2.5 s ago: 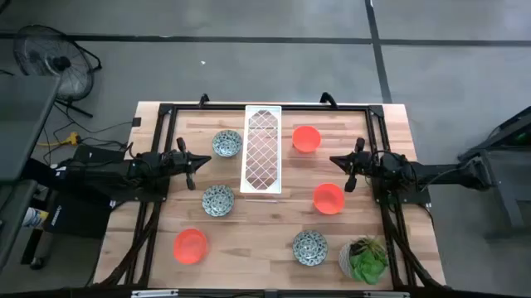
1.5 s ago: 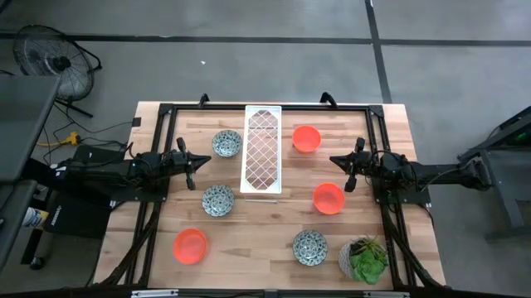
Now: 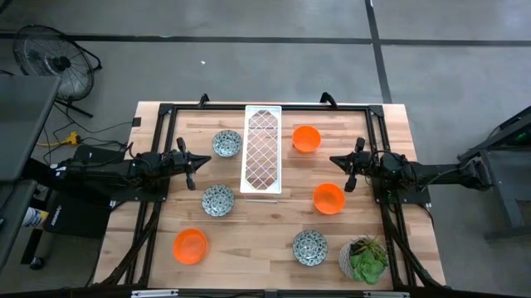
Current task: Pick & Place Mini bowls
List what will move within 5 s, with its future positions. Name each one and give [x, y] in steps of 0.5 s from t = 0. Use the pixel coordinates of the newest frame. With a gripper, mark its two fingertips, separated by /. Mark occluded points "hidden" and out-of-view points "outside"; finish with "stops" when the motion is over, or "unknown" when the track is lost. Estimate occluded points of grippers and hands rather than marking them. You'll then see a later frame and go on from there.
robot's right gripper: [329, 158]/[329, 158] [329, 158]/[329, 158] [329, 158]/[329, 158] [330, 155]/[330, 155] [332, 149]/[332, 149] [326, 151]/[326, 151] [321, 165]/[322, 159] [319, 185]/[318, 177] [316, 208]/[313, 200] [317, 228]/[314, 220] [312, 236]/[310, 228]

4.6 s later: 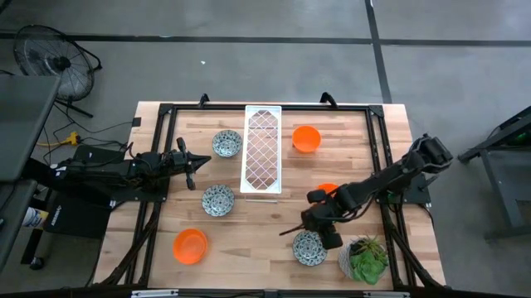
blue patterned bowl: [309, 248] [309, 248] [309, 248] [309, 248] [312, 245] [314, 243] [305, 195] [294, 133] [276, 122] [271, 116] [267, 115]
robot's right gripper: [316, 232]/[313, 224] [311, 236]/[309, 228] [312, 236]/[310, 228] [312, 237]/[311, 230] [312, 236]/[312, 235] [312, 225]/[312, 225] [304, 175]/[304, 175] [299, 122]/[299, 122] [282, 117]/[282, 117] [281, 110]/[281, 110] [276, 109]/[276, 109]

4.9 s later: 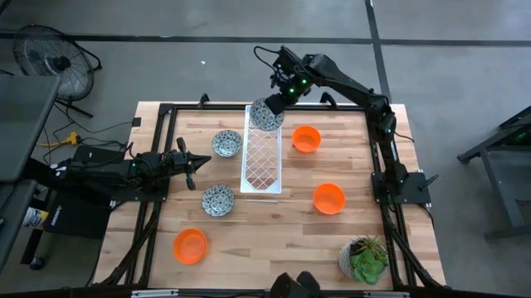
robot's right gripper: [276, 109]/[276, 108] [278, 109]/[278, 109] [279, 115]/[279, 115] [272, 114]/[272, 114] [271, 115]/[272, 114] [269, 113]/[271, 113] [269, 112]/[272, 111] [267, 103]/[270, 101] [281, 102]/[283, 99] [297, 137]/[297, 132] [316, 164]/[316, 159]

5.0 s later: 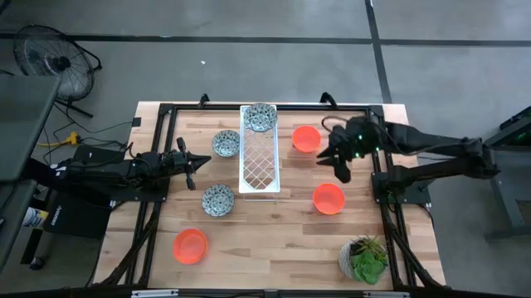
orange bowl: [306, 138] [306, 138] [306, 138] [306, 138] [306, 138] [307, 138] [307, 138] [308, 138] [310, 138] [314, 138] [319, 138]
robot's right gripper: [316, 164]/[316, 159] [317, 164]/[317, 159] [308, 156]/[308, 151] [308, 155]/[309, 146] [306, 155]/[307, 145] [307, 152]/[309, 143] [309, 152]/[310, 145] [309, 151]/[310, 146] [310, 150]/[310, 149] [312, 150]/[312, 150] [315, 149]/[315, 149]

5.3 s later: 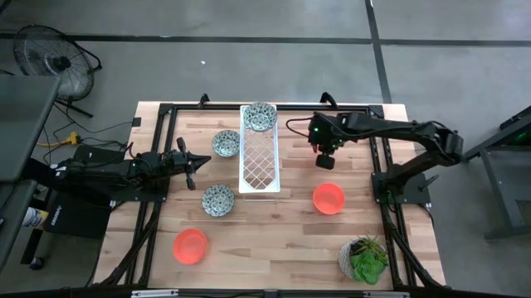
orange bowl: [323, 137] [326, 139] [324, 147] [322, 151] [312, 152] [302, 153] [289, 155] [273, 161] [260, 165] [258, 167] [257, 169]
robot's right gripper: [319, 148]/[319, 148] [323, 153]/[323, 153] [322, 161]/[322, 161] [326, 167]/[326, 167] [326, 169]/[326, 169] [317, 164]/[317, 164] [299, 172]/[299, 172] [284, 175]/[284, 175] [273, 178]/[273, 178] [272, 179]/[272, 179] [270, 181]/[270, 181]

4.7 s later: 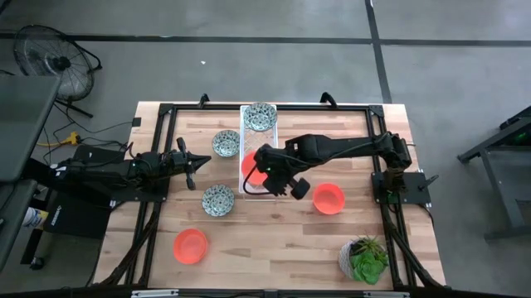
robot's right gripper: [272, 180]/[272, 180] [270, 182]/[270, 182] [269, 181]/[269, 180] [270, 182]/[267, 178] [271, 178]/[266, 173] [282, 172]/[278, 166] [303, 172]/[301, 166] [315, 188]/[315, 181] [321, 198]/[321, 192] [322, 210]/[323, 205] [320, 206]/[323, 201]

